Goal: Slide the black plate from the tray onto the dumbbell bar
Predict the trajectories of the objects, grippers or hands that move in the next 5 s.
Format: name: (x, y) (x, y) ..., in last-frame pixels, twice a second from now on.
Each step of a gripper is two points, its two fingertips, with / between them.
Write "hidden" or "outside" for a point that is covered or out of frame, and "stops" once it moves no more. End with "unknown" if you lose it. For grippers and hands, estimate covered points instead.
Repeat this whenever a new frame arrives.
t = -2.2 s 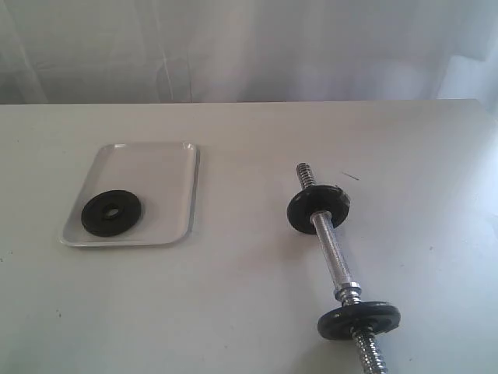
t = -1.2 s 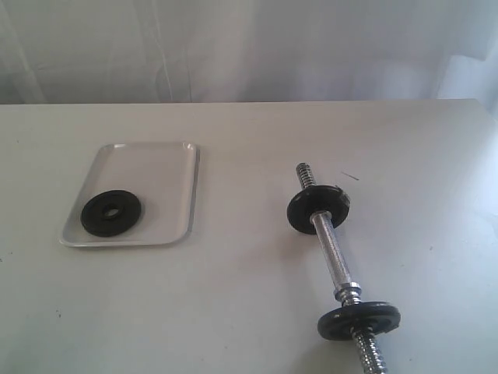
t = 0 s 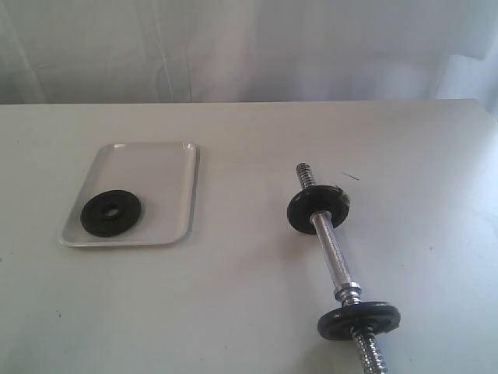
robot's right gripper: outside outside (452, 66)/(452, 66) (377, 154)/(377, 153) (324, 159)/(324, 159) (385, 150)/(385, 150) (354, 221)/(359, 220) (345, 251)/(356, 215) (359, 260)/(330, 221) (368, 263)/(329, 233) (362, 260)/(319, 236)

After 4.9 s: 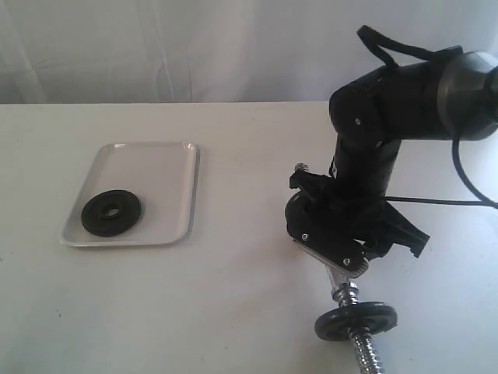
chrome dumbbell bar with plates: (336, 266) (322, 260) (310, 253) (299, 244) (288, 235) (292, 238) (295, 241) (298, 246) (297, 245) (295, 237) (295, 235)
robot's right gripper: (365, 259)/(323, 235) (341, 255)/(307, 236) (324, 251)/(296, 233) (311, 248)/(297, 229) (306, 248)/(302, 227) (313, 251)/(314, 230) (312, 253)/(314, 233) (316, 287)/(321, 235) (271, 288)/(277, 233) (262, 273)/(269, 222) (261, 268)/(265, 228)

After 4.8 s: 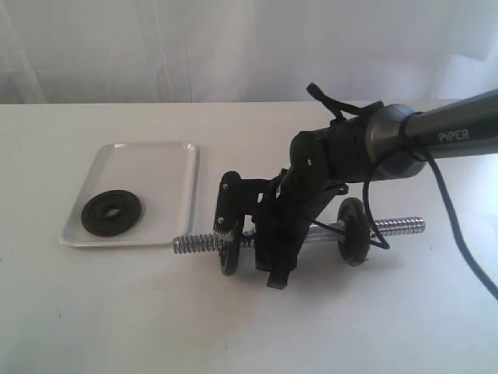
chrome dumbbell bar with plates: (295, 236) (296, 235) (294, 231) (291, 228) (291, 226) (290, 223) (290, 220) stops
robot's left gripper: outside outside outside outside outside outside outside (3, 90)/(7, 90) (106, 185)/(109, 186) (106, 205)/(109, 206) (86, 195)/(134, 210)
robot's right gripper: (263, 268)/(267, 229) (262, 258)/(263, 237) (256, 249)/(259, 231) (252, 239)/(256, 222) (253, 235)/(258, 218) (254, 237)/(258, 220) (252, 231)/(257, 215) stops

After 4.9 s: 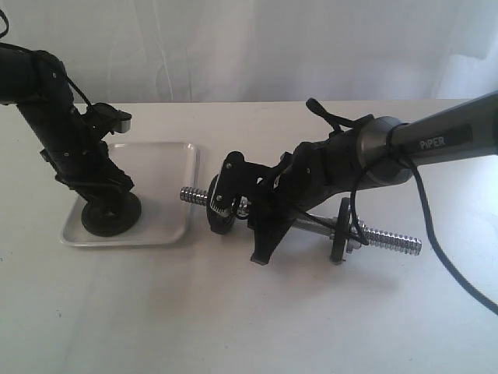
black weight plate: (111, 213) (111, 213) (111, 213) (111, 211) (112, 206) (114, 206) (132, 206) (145, 193) (144, 155) (152, 157) (158, 161)
robot's left gripper: (94, 198)/(125, 208) (86, 199)/(136, 215) (88, 203)/(138, 219) (90, 206)/(139, 221) (94, 202)/(140, 221) (99, 200)/(140, 222) (102, 196)/(143, 218) (134, 193)/(169, 207) (148, 156)/(163, 151) (158, 166)/(170, 158) (163, 173)/(173, 164)

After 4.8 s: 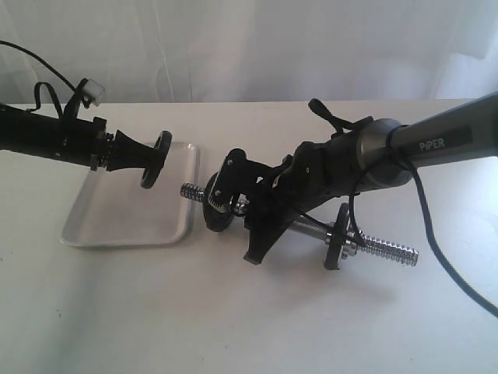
black weight plate: (156, 160) (159, 162) (164, 165) (171, 170) (171, 172) (171, 172) (172, 172) (172, 175) (172, 184) (173, 187) (173, 176)
chrome dumbbell bar with plates: (287, 221) (287, 221) (285, 221) (280, 217) (277, 215) (272, 216) (273, 215) (275, 216) (278, 219) (284, 220) (287, 216)
robot's left gripper: (161, 168)/(171, 161) (165, 173)/(177, 155) (167, 179)/(179, 158) (174, 184)/(187, 164) (175, 185)/(188, 165) (175, 186)/(188, 166) (178, 186)/(191, 166) (178, 187)/(191, 168) (176, 190)/(187, 186) (182, 190)/(187, 200) (178, 183)/(188, 178)
robot's right gripper: (248, 229)/(255, 213) (248, 229)/(255, 213) (248, 223)/(255, 208) (242, 218)/(250, 202) (237, 214)/(245, 198) (232, 213)/(240, 197) (233, 213)/(241, 197) (234, 213)/(241, 197) (235, 221)/(242, 204) (245, 227)/(251, 210) (249, 222)/(254, 205)

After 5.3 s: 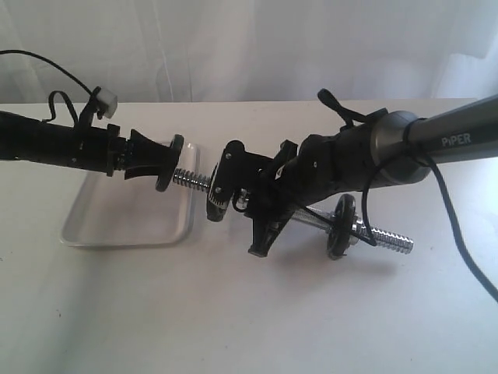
black weight plate: (170, 163) (164, 162) (142, 171) (135, 201) (127, 205) (118, 210) (125, 174) (134, 131) (146, 121) (167, 142) (184, 151)
chrome dumbbell bar with plates: (286, 210) (286, 210) (286, 210) (286, 210) (286, 210) (286, 210) (291, 208) (296, 204) (299, 200) stops
robot's left gripper: (175, 175)/(186, 158) (172, 189)/(187, 151) (138, 192)/(161, 168) (121, 204)/(156, 217) (117, 196)/(148, 224) (113, 195)/(130, 234) (119, 191)/(128, 232) (138, 124)/(142, 155) (150, 109)/(155, 130) (178, 139)/(184, 152) (191, 151)/(197, 163)
robot's right gripper: (247, 213)/(253, 196) (247, 212)/(253, 195) (247, 212)/(253, 195) (247, 212)/(253, 195) (247, 212)/(253, 195) (247, 212)/(253, 195) (247, 212)/(253, 195) (258, 205)/(264, 189) (258, 198)/(264, 182) stops

